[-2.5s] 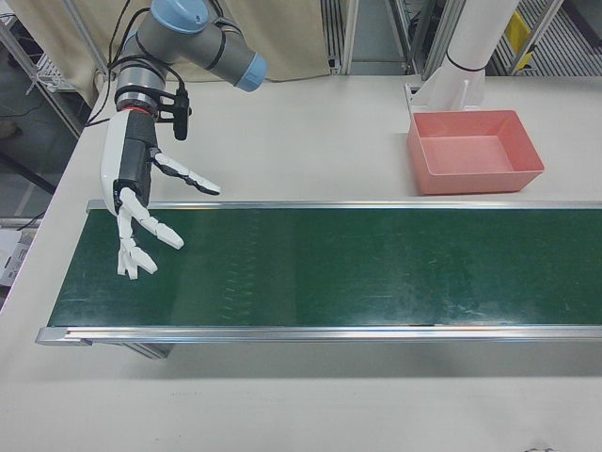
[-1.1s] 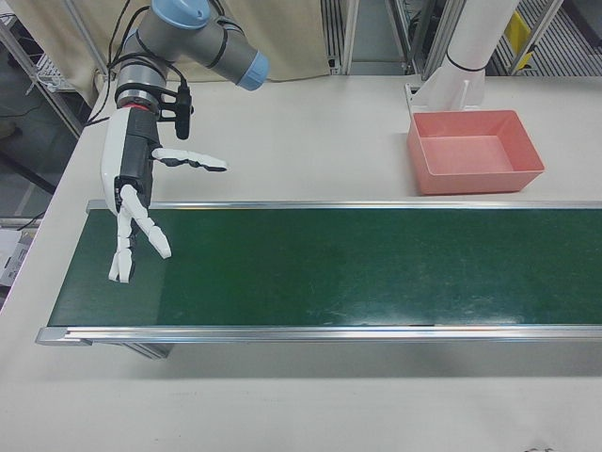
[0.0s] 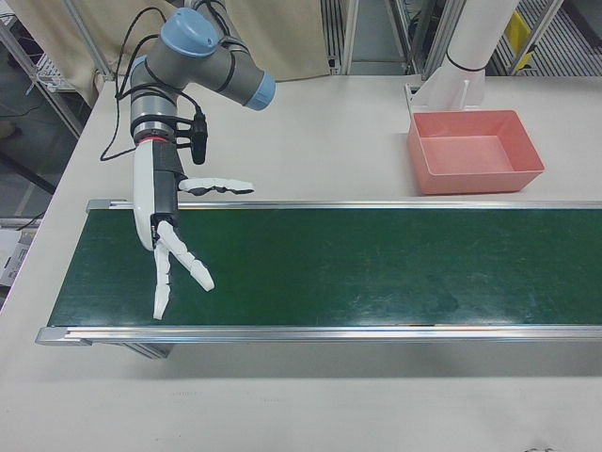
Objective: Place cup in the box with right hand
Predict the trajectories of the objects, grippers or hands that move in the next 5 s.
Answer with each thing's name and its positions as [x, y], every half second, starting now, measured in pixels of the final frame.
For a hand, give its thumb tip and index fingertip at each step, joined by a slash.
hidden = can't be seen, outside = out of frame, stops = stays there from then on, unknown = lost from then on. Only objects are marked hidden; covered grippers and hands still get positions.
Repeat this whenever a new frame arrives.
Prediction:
blue plastic cup: hidden hidden hidden hidden [593, 258] [552, 256] [511, 255] [467, 254] [420, 254] [372, 254] [325, 254]
robot hand: [253, 188]/[211, 288] [264, 198]/[229, 296] [275, 208]/[248, 305] [281, 209]/[255, 302] [286, 208]/[260, 298] [284, 210]/[259, 297] [282, 213]/[258, 296] [284, 214]/[261, 296] [289, 216]/[267, 297] [294, 217]/[273, 298] [292, 227]/[274, 299]

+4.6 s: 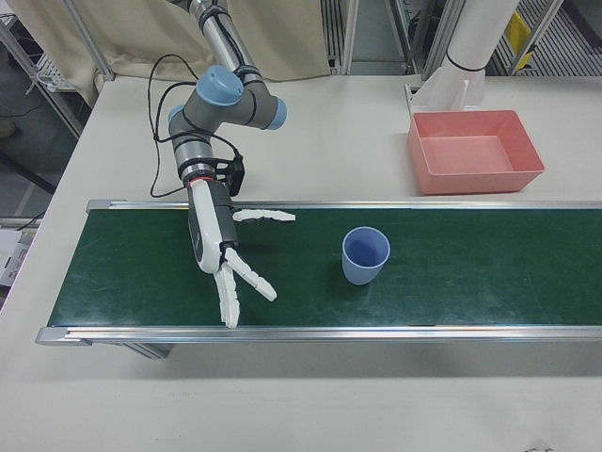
blue plastic cup: [365, 254] [318, 254] [271, 254] [266, 240] [275, 219] [338, 173] [445, 129] [466, 121] [487, 113] [485, 123] [466, 144]
robot hand: [294, 218]/[274, 299] [291, 229]/[274, 299] [288, 240]/[274, 300] [284, 224]/[281, 281] [286, 199]/[297, 255] [340, 153]/[367, 210] [439, 113]/[475, 159] [460, 106]/[499, 149] [481, 99]/[523, 139] [492, 92]/[534, 135] [496, 84]/[534, 135]

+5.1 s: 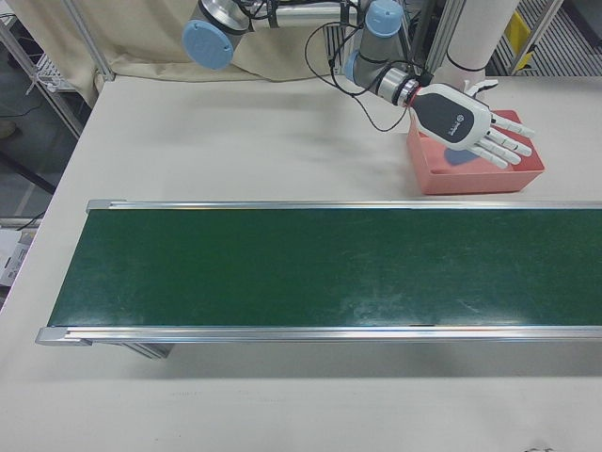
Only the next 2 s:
blue plastic cup: [464, 147] [476, 166] [477, 167] stops
robot hand: [497, 83]/[534, 135] [493, 77]/[530, 135] [432, 112]/[448, 182] [370, 148]/[365, 229] [317, 179]/[294, 268]

